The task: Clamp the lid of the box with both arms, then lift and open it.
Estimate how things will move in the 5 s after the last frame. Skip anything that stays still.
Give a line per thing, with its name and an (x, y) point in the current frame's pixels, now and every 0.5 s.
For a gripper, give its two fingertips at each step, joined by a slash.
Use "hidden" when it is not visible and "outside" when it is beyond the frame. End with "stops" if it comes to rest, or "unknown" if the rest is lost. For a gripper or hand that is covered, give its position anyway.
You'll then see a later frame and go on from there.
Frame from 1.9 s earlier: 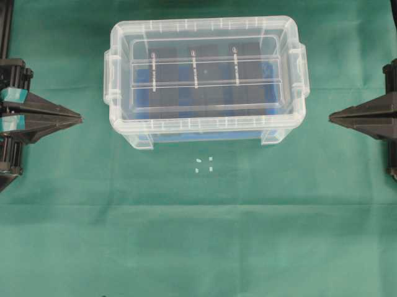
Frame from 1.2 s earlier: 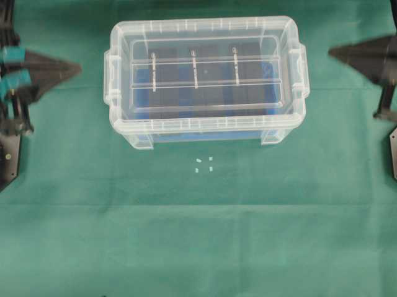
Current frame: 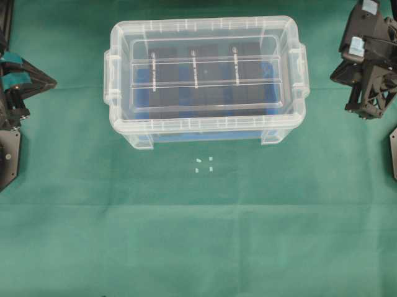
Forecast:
robot's left gripper: (53, 81)/(53, 81) (53, 86)/(54, 86) (58, 94)/(58, 94) (58, 92)/(58, 92) (86, 88)/(86, 89) (106, 86)/(106, 87) (108, 86)/(108, 86) (108, 86)/(108, 86) (107, 86)/(107, 86) (107, 82)/(107, 83) (106, 81)/(106, 82)
robot's right gripper: (336, 71)/(337, 69) (337, 71)/(337, 69) (345, 70)/(345, 68) (339, 69)/(339, 67) (321, 70)/(321, 68) (308, 71)/(308, 69) (303, 71)/(303, 69) (301, 70)/(301, 68) (300, 68)/(300, 66) (303, 66)/(303, 64) (307, 64)/(307, 62)

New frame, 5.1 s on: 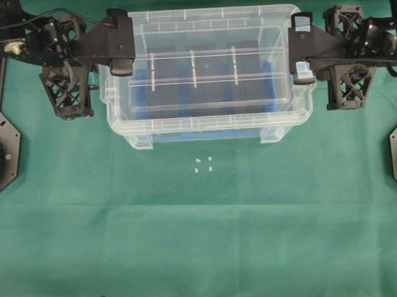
clear plastic lid: (208, 68) (207, 74) (205, 99) (203, 135) (201, 171) (199, 201) (201, 208) (203, 215) (205, 218) (204, 214) (203, 210)
robot's left gripper: (105, 82)/(105, 82) (102, 88)/(102, 89) (100, 110)/(101, 111) (98, 149)/(98, 150) (93, 185)/(93, 186) (95, 204)/(95, 205) (100, 209)/(100, 210) (111, 218)/(111, 219) (117, 220)/(117, 220) (112, 217)/(112, 218) (90, 216)/(90, 216)
robot's right gripper: (307, 64)/(307, 62) (306, 72)/(306, 70) (304, 93)/(305, 91) (306, 131)/(306, 129) (303, 170)/(303, 168) (304, 189)/(304, 186) (302, 198)/(302, 195) (295, 206)/(294, 204) (291, 212)/(291, 210) (296, 207)/(296, 205) (311, 205)/(311, 203)

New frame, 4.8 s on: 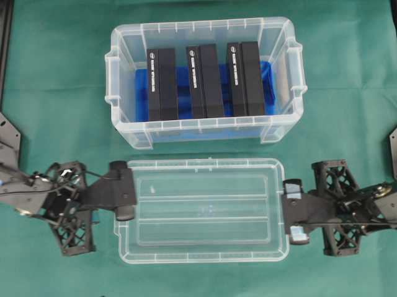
robot's left gripper: (98, 213)/(99, 214) (90, 216)/(90, 216) (99, 227)/(99, 227) (104, 222)/(104, 223) (117, 189)/(117, 190) (126, 129)/(126, 130) (113, 83)/(113, 84) (99, 60)/(99, 61) (96, 64)/(96, 65) stops
robot's right gripper: (303, 205)/(303, 203) (312, 205)/(312, 203) (307, 207)/(307, 205) (311, 208)/(312, 206) (299, 175)/(299, 172) (295, 103)/(295, 100) (302, 50)/(303, 47) (320, 39)/(320, 37) (316, 47)/(317, 44) (315, 52)/(315, 50) (315, 52)/(315, 50)

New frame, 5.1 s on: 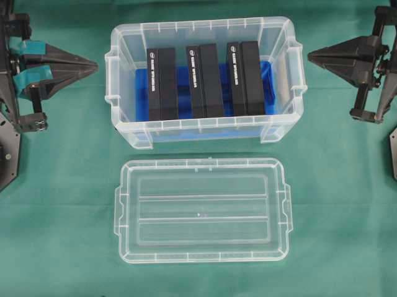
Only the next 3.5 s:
robot's left gripper: (94, 66)/(94, 66) (94, 65)/(94, 66) (94, 65)/(94, 66) (95, 72)/(95, 73) (97, 90)/(97, 91) stops
robot's right gripper: (315, 52)/(315, 50) (315, 52)/(315, 50) (315, 52)/(315, 50) (315, 53)/(315, 50) (312, 67)/(312, 64) stops

